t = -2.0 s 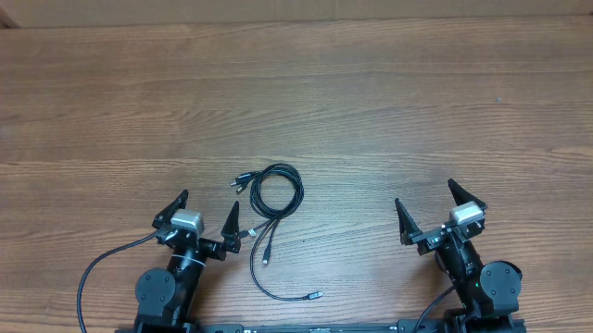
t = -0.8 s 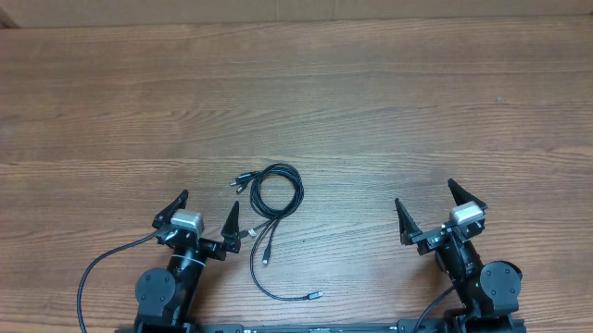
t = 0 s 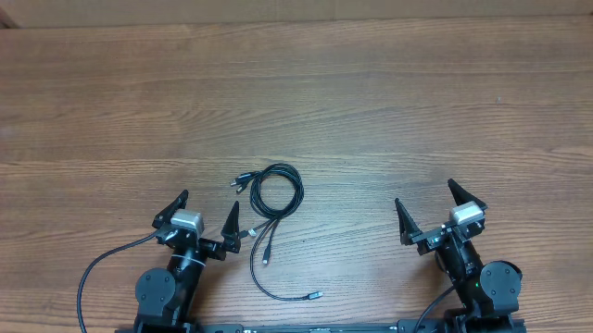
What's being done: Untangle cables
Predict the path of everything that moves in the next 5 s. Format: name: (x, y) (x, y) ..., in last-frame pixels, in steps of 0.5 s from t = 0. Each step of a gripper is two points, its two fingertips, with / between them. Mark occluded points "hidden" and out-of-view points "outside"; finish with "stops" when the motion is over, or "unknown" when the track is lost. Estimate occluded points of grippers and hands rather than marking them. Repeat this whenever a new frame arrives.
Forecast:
robot's left gripper: (189, 192)/(235, 202) (189, 193)/(235, 202) (189, 192)/(235, 202) (189, 193)/(235, 202) (188, 193)/(235, 202) (186, 190)/(234, 200) (179, 191)/(229, 200) (158, 196)/(213, 202) (148, 176)/(207, 181) (185, 151)/(237, 160) (218, 153)/(242, 156)

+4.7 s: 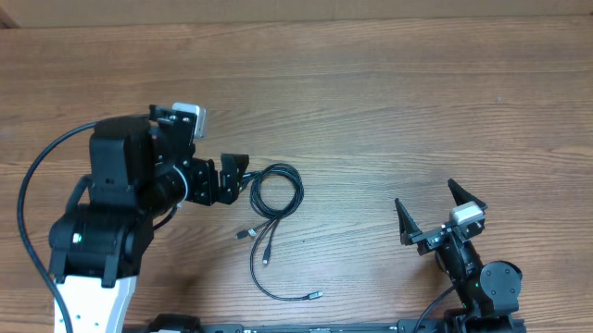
robot's left gripper: (197, 149)/(246, 158) (237, 169)/(237, 170) (246, 185)/(246, 185) (258, 191)/(258, 191) (258, 191)/(258, 191) (254, 188)/(262, 189) (259, 183)/(259, 183) (263, 186)/(263, 186) (287, 201)/(287, 201) (315, 212)/(315, 212) (319, 215)/(319, 215)
robot's right gripper: (400, 201)/(446, 182) (397, 202)/(444, 183) (392, 206)/(435, 185) (383, 222)/(414, 205) (392, 200)/(429, 189) (381, 175)/(420, 179) (412, 179)/(414, 179) (408, 175)/(429, 179) (404, 174)/(427, 179) (399, 188)/(424, 194) (396, 192)/(421, 199)

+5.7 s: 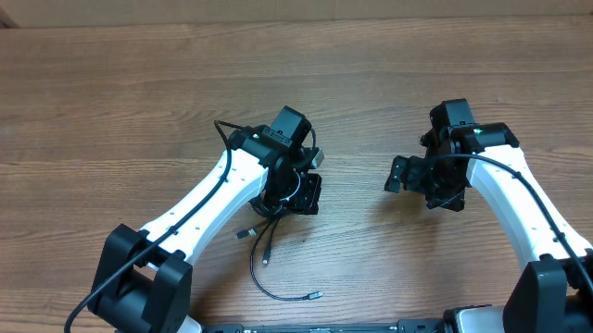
robot's left gripper: (312, 211)/(317, 212) (312, 207)/(318, 208) (312, 206)/(318, 207) (312, 206)/(318, 207) (312, 206)/(318, 207) (316, 203)/(316, 203) (307, 192)/(307, 192) (285, 187)/(291, 187) (250, 184)/(260, 183) (248, 178)/(260, 177) (248, 184)/(260, 183)
robot's right gripper: (388, 189)/(429, 201) (386, 179)/(427, 191) (385, 174)/(426, 186) (385, 174)/(426, 186) (385, 174)/(426, 186) (385, 174)/(426, 186) (385, 174)/(426, 186) (373, 164)/(408, 176) (371, 170)/(395, 179) (369, 172)/(394, 183) (350, 178)/(374, 186)

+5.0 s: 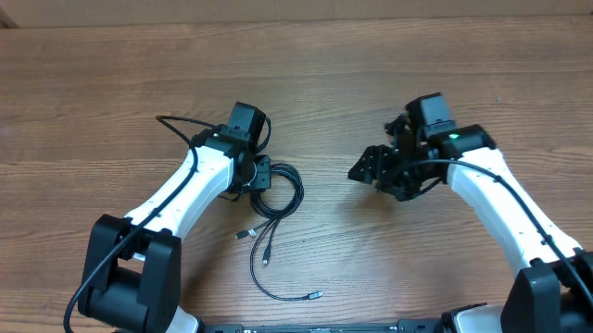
black cable bundle: (274, 205) (275, 207) (276, 209) (281, 204) (289, 194) (297, 185) (303, 179) (306, 182) (309, 187) (312, 191) (314, 196)
robot's left gripper: (248, 184)/(260, 183) (249, 189)/(258, 188) (255, 200)/(258, 200) (274, 190)/(274, 190) (285, 167)/(285, 167) (281, 169)/(281, 169) (290, 163)/(290, 163) (282, 166)/(295, 167) (293, 183)/(308, 189) (320, 189)/(333, 206) (323, 196)/(325, 198)
robot's right gripper: (350, 178)/(374, 186) (319, 187)/(345, 191) (319, 189)/(345, 193) (328, 191)/(336, 192) (340, 168)/(357, 176) (329, 165)/(345, 176) (316, 170)/(325, 176) (320, 175)/(321, 175) (337, 179)/(337, 180) (329, 184)/(329, 184) (327, 185)/(327, 185)

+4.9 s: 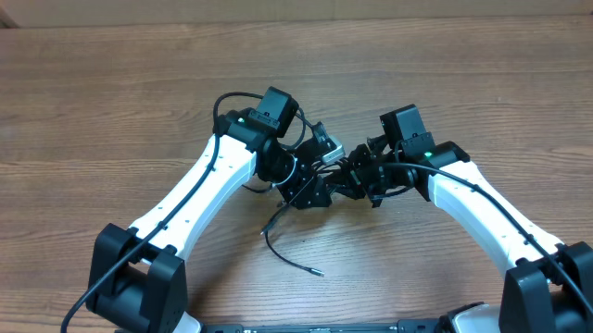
black cable bundle: (314, 195) (315, 198) (325, 212) (331, 220) stops
robot's left gripper: (320, 192)/(329, 203) (322, 195)/(323, 196) (313, 188)/(325, 200) (287, 174)/(312, 187) (236, 165)/(273, 163) (237, 160)/(275, 158) (250, 154)/(292, 150) (258, 154)/(302, 151) (261, 173)/(302, 171) stops
robot's right gripper: (327, 185)/(327, 186) (332, 179)/(347, 197) (349, 180)/(381, 210) (356, 171)/(390, 198) (345, 165)/(375, 195) stops

